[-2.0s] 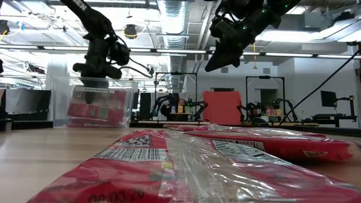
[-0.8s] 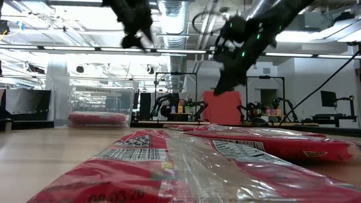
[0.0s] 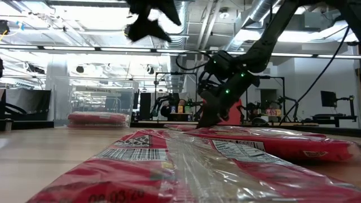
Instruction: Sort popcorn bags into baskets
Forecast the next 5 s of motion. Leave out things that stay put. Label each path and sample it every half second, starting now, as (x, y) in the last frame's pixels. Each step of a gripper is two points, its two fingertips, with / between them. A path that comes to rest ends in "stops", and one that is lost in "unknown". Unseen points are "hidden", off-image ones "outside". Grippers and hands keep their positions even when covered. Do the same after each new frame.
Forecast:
red popcorn bag: (199, 129) (146, 133) (121, 135) (121, 135) (123, 136) (131, 136) (134, 137) (131, 136) (122, 133) (135, 131) (165, 130)
red popcorn bag: (276, 145) (276, 145) (276, 145) (276, 145) (276, 145) (276, 145) (281, 145) (282, 145) (284, 145) (283, 145) (280, 144)
red popcorn bag: (189, 170) (189, 170) (189, 170) (189, 170) (190, 170) (193, 170) (197, 170) (198, 170) (202, 171) stops
robot's left gripper: (173, 37)/(181, 22) (161, 54)/(170, 38) (124, 100)/(136, 90) (95, 111)/(115, 102) (103, 132)/(124, 117) (119, 146)/(142, 125) (123, 146)/(145, 123) (125, 144)/(146, 119) (126, 143)/(146, 117) (122, 144)/(141, 118) (135, 135)/(143, 127)
robot's right gripper: (198, 132)/(199, 132) (184, 101)/(184, 102) (187, 93)/(187, 93) (174, 96)/(175, 96) (174, 96)/(174, 96) (170, 109)/(170, 110) (176, 116)/(176, 116) (174, 124)/(174, 124) (150, 137)/(150, 138) (154, 134)/(154, 135) (162, 103)/(162, 104)

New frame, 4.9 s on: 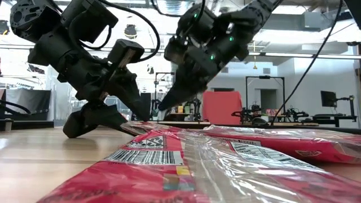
red popcorn bag: (165, 130) (164, 129) (177, 89) (151, 60) (124, 55) (108, 73) (96, 90) (99, 98) (95, 105) (95, 112) (95, 112)
red popcorn bag: (280, 144) (280, 144) (293, 134) (286, 141) (283, 144) stops
robot's left gripper: (134, 136)/(144, 126) (149, 122)/(150, 122) (165, 70)/(165, 70) (141, 42)/(141, 42) (115, 43)/(115, 43) (106, 63)/(106, 63) (88, 81)/(88, 81) (97, 86)/(97, 86) (98, 93)/(96, 93) (115, 81)/(112, 82) (154, 26)/(156, 20)
robot's right gripper: (161, 106)/(161, 106) (182, 85)/(182, 86) (215, 47)/(215, 48) (230, 54)/(230, 55) (229, 55)/(229, 55) (225, 52)/(225, 53) (226, 55)/(226, 56) (227, 58)/(228, 58) (229, 60)/(229, 60) (228, 61)/(229, 62) (222, 70)/(222, 71)

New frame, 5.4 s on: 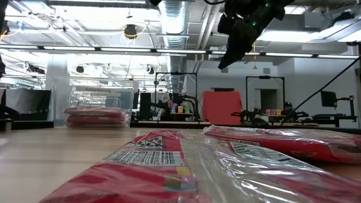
red popcorn bag: (244, 131) (244, 131) (244, 131) (244, 131) (229, 132) (193, 134) (174, 134) (174, 134) (176, 133) (176, 131) (173, 92)
red popcorn bag: (283, 144) (283, 144) (283, 144) (283, 144) (283, 144) (283, 144) (283, 144) (284, 145) (290, 147) (296, 149) (297, 149)
red popcorn bag: (203, 171) (203, 171) (203, 171) (203, 171) (203, 171) (203, 171) (203, 171) (203, 171) (203, 171) (213, 171) (215, 171)
robot's left gripper: outside outside outside (204, 9)/outside (195, 32)/(197, 8) (192, 43)/(195, 21) (150, 101)/(159, 94) (157, 123)/(174, 106) (168, 138)/(184, 122) (171, 133)/(171, 132) (176, 89)/(176, 89)
robot's right gripper: (220, 67)/(220, 67) (225, 63)/(224, 63) (241, 60)/(240, 61) (258, 105)/(258, 105) (245, 130)/(246, 130) (187, 95)/(187, 96) (209, 87)/(209, 88) (207, 123)/(207, 123) (195, 138)/(195, 138) (197, 134)/(197, 135) (216, 59)/(216, 59)

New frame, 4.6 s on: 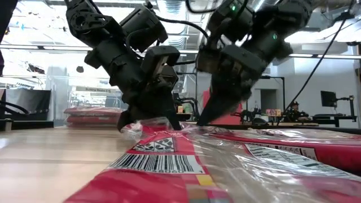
red popcorn bag: (176, 131) (172, 82) (144, 70) (116, 57) (99, 72) (98, 87) (98, 94) (98, 100) (98, 105) stops
red popcorn bag: (289, 133) (289, 133) (289, 133) (289, 133) (289, 133) (289, 133) (289, 133) (289, 133) (289, 133) (268, 133) (243, 134)
robot's left gripper: (171, 132)/(172, 132) (174, 75)/(174, 75) (136, 38)/(136, 38) (113, 45)/(113, 45) (101, 70)/(101, 70) (106, 84)/(106, 84) (108, 85)/(108, 85) (108, 84)/(110, 82) (162, 42)/(163, 30) (200, 41)/(200, 26) (178, 91)/(185, 75)
robot's right gripper: (198, 124)/(198, 124) (220, 47)/(220, 47) (228, 47)/(228, 48) (226, 71)/(226, 72) (227, 79)/(226, 79) (227, 79)/(227, 79) (231, 82)/(231, 82) (238, 86)/(238, 86) (302, 117)/(302, 117) (303, 132)/(303, 131) (242, 135)/(242, 135)

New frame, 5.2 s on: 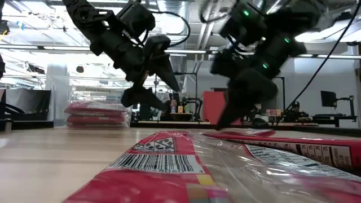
red popcorn bag: (232, 134) (215, 133) (199, 133) (182, 133) (209, 132) (210, 131) (200, 132) (190, 133) (179, 133) (187, 112) (195, 90)
robot's left gripper: (171, 102)/(182, 83) (165, 112)/(179, 94) (177, 134)/(192, 113) (175, 139)/(191, 117) (179, 133)/(185, 126) (188, 119)/(188, 119) (186, 72)/(186, 72) (159, 114)/(164, 108) (168, 139)/(189, 118) (178, 134)/(188, 122) (198, 89)/(198, 88)
robot's right gripper: (218, 128)/(218, 128) (235, 119)/(235, 119) (231, 132)/(231, 132) (207, 135)/(207, 135) (200, 105)/(200, 105) (222, 65)/(222, 65) (225, 65)/(225, 66) (226, 82)/(226, 82) (217, 135)/(217, 135) (211, 127)/(211, 127) (236, 69)/(236, 70)

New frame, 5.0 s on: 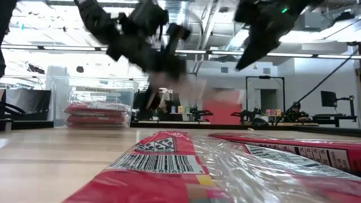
red popcorn bag: (195, 90) (159, 34) (115, 49) (102, 66) (100, 81) (99, 96) (99, 100) stops
red popcorn bag: (293, 150) (293, 150) (293, 150) (293, 150) (293, 150) (293, 150) (293, 150) (293, 150) (284, 147) (269, 141) (254, 135)
robot's left gripper: (198, 89)/(198, 88) (154, 35)/(154, 35) (110, 50)/(110, 50) (101, 65)/(101, 65) (104, 76)/(104, 76) (107, 88)/(107, 87) (101, 86)/(102, 86) (150, 41)/(150, 32) (169, 43)/(166, 28) (165, 85)/(169, 72) (146, 117)/(162, 98)
robot's right gripper: (236, 69)/(236, 70) (256, 44)/(256, 45) (259, 58)/(259, 58) (257, 64)/(257, 64) (254, 63)/(254, 64) (254, 63)/(254, 63) (253, 64)/(253, 65) (282, 56)/(281, 56) (335, 67)/(335, 67) outside (271, 143)/(271, 144)

